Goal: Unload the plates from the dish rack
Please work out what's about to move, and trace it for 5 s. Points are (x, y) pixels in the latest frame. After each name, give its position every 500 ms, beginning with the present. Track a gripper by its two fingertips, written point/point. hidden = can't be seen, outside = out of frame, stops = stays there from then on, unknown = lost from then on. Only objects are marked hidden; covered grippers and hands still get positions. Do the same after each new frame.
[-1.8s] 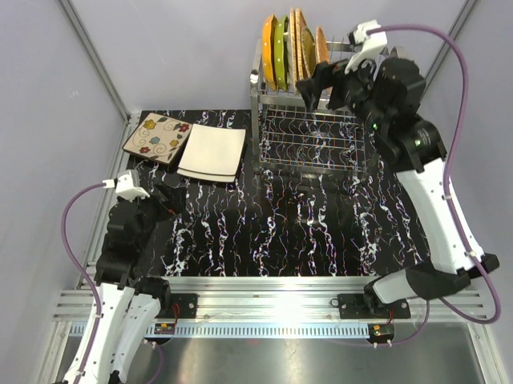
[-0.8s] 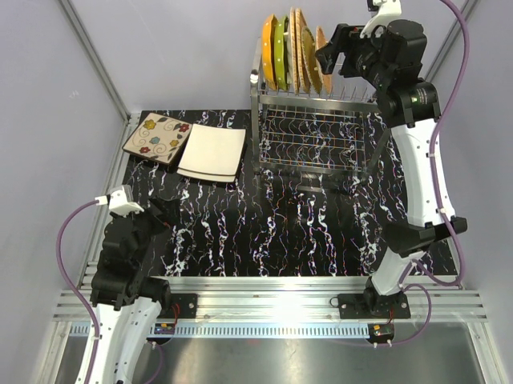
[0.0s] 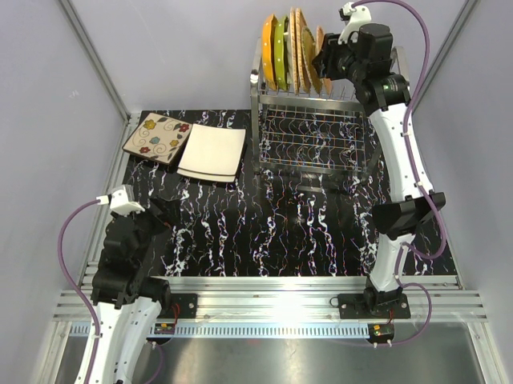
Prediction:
round orange wicker plate: (323, 60) (323, 55) (325, 47) (332, 32) (340, 31) (339, 44) (323, 70) (292, 121) (271, 168) (262, 194) (255, 205)
robot's left gripper: (152, 208)/(177, 199) (154, 207)/(179, 198) (154, 207)/(179, 198) (154, 206)/(179, 197) (155, 203)/(177, 191) (170, 192)/(188, 181) (187, 183)/(200, 174) (200, 185)/(208, 175) (212, 188)/(216, 177) (219, 193)/(222, 182) (224, 197)/(225, 186)
robot's right gripper: (314, 62)/(327, 60) (323, 56)/(323, 56) (324, 47)/(324, 47) (334, 29)/(334, 29) (342, 33)/(342, 33) (346, 54)/(346, 54) (337, 90)/(337, 90) (304, 146)/(304, 146) (284, 187)/(284, 187) (278, 210)/(278, 210) (270, 219)/(270, 219)

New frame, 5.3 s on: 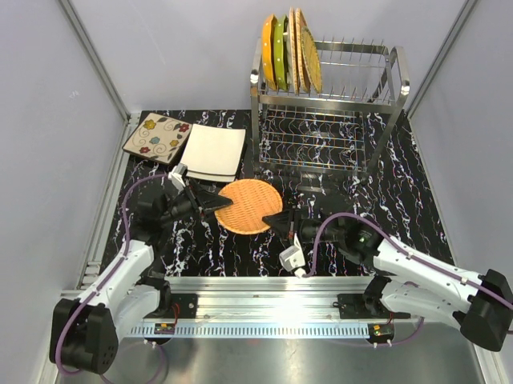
round orange wicker plate: (248, 206) (245, 211) (237, 220) (233, 217) (220, 208) (188, 195) (156, 191) (152, 199) stops
robot's left gripper: (231, 204)/(232, 200) (228, 209)/(228, 208) (221, 217)/(222, 217) (217, 215)/(217, 215) (210, 209)/(210, 209) (168, 196)/(168, 196) (143, 203)/(143, 202) (144, 210)/(144, 209) (135, 207)/(134, 191) (131, 220)/(135, 197) (129, 230)/(135, 205)
robot's right gripper: (263, 221)/(263, 221) (267, 230)/(261, 207) (273, 228)/(276, 197) (270, 234)/(281, 205) (279, 213)/(299, 197) (282, 210)/(303, 196) (283, 201)/(305, 189) (281, 189)/(304, 177) (280, 174)/(304, 159) (276, 132)/(301, 117) (299, 83)/(326, 73)

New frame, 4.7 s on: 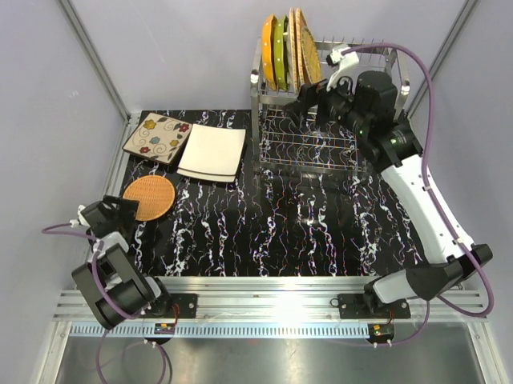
green-rimmed yellow bamboo plate: (311, 59) (311, 59) (311, 59) (311, 59) (312, 58) (313, 56) (318, 49) (332, 43) (342, 36) (339, 65) (309, 121)
robot's left gripper: (131, 226)/(136, 202) (130, 236)/(137, 211) (122, 230)/(134, 205) (127, 221)/(140, 198) (129, 209)/(144, 189) (133, 204)/(148, 186) (137, 203)/(150, 185) (140, 200)/(154, 183) (149, 196)/(161, 181) (164, 191)/(172, 177) (188, 191)/(192, 177)
robot's right gripper: (284, 108)/(311, 95) (304, 76)/(329, 68) (304, 76)/(324, 68) (309, 71)/(324, 64) (306, 75)/(319, 69) (308, 71)/(311, 69) (314, 62)/(317, 61) (331, 42)/(332, 41) (341, 40)/(343, 38) (342, 78)/(344, 75) (310, 144)/(311, 142)

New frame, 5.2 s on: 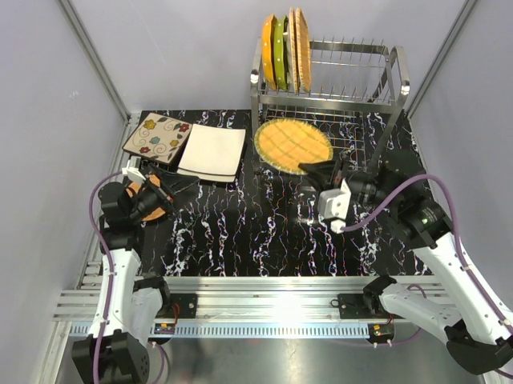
green-rimmed yellow bamboo plate: (293, 146) (273, 182) (265, 192) (257, 201) (241, 198) (223, 191) (203, 186) (177, 181) (154, 182) (146, 187) (143, 190)
robot's left gripper: (195, 191)/(198, 177) (213, 202)/(213, 186) (231, 205)/(230, 190) (237, 203)/(237, 196) (237, 204)/(237, 203) (215, 196)/(215, 195) (189, 190)/(189, 190) (163, 185)/(163, 185) (138, 190)/(138, 190) (134, 196)/(134, 196) (132, 197)/(132, 196)
robot's right gripper: (299, 167)/(299, 165) (282, 203)/(282, 201) (269, 221)/(268, 220) (265, 223)/(264, 222) (262, 223)/(258, 216) (267, 228)/(261, 203) (269, 228)/(271, 197) (266, 229)/(276, 199) (271, 213)/(286, 189) (273, 210)/(289, 187) (272, 208)/(289, 185)

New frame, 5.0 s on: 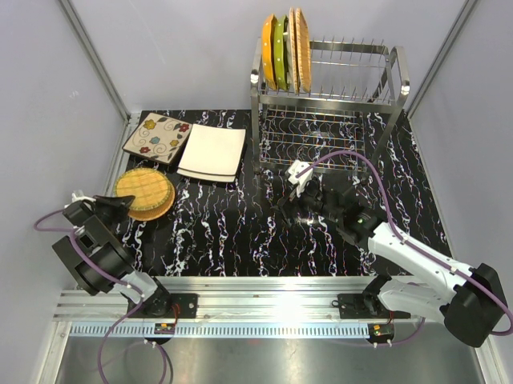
robot's left gripper: (132, 197)/(132, 196) (133, 199)/(134, 194) (128, 207)/(134, 193) (120, 217)/(134, 196) (116, 207)/(134, 188) (119, 197)/(139, 180) (129, 182)/(151, 170) (132, 186)/(156, 176) stops
robot's right gripper: (272, 208)/(289, 185) (272, 208)/(288, 185) (272, 208)/(289, 185) (272, 208)/(289, 185) (268, 178)/(287, 154) (273, 112)/(300, 92) (298, 59)/(327, 51) (315, 45)/(339, 45) (304, 54)/(322, 55) (302, 55)/(318, 56) (295, 57)/(312, 57)

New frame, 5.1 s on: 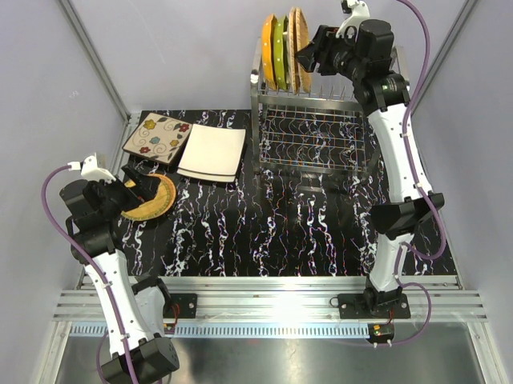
rounded square woven plate: (303, 50) (303, 50) (304, 50) (310, 49) (310, 49) (312, 48) (316, 45) (325, 43) (335, 41) (346, 40) (346, 40)
robot's left gripper: (135, 188)/(158, 178) (135, 188)/(158, 178) (136, 188)/(159, 178) (136, 188)/(159, 178) (137, 188)/(159, 178) (138, 187)/(160, 177) (140, 185)/(161, 175) (142, 184)/(162, 173) (146, 177)/(163, 167) (149, 172)/(164, 162) (152, 170)/(165, 160)
robot's right gripper: (295, 56)/(312, 56) (295, 56)/(310, 53) (296, 55)/(308, 53) (306, 55)/(312, 54) (306, 56)/(310, 55) (309, 53)/(312, 53) (318, 45)/(321, 45) (330, 37)/(333, 37) (352, 24)/(354, 25) (366, 18)/(367, 20) (366, 14)/(367, 16)

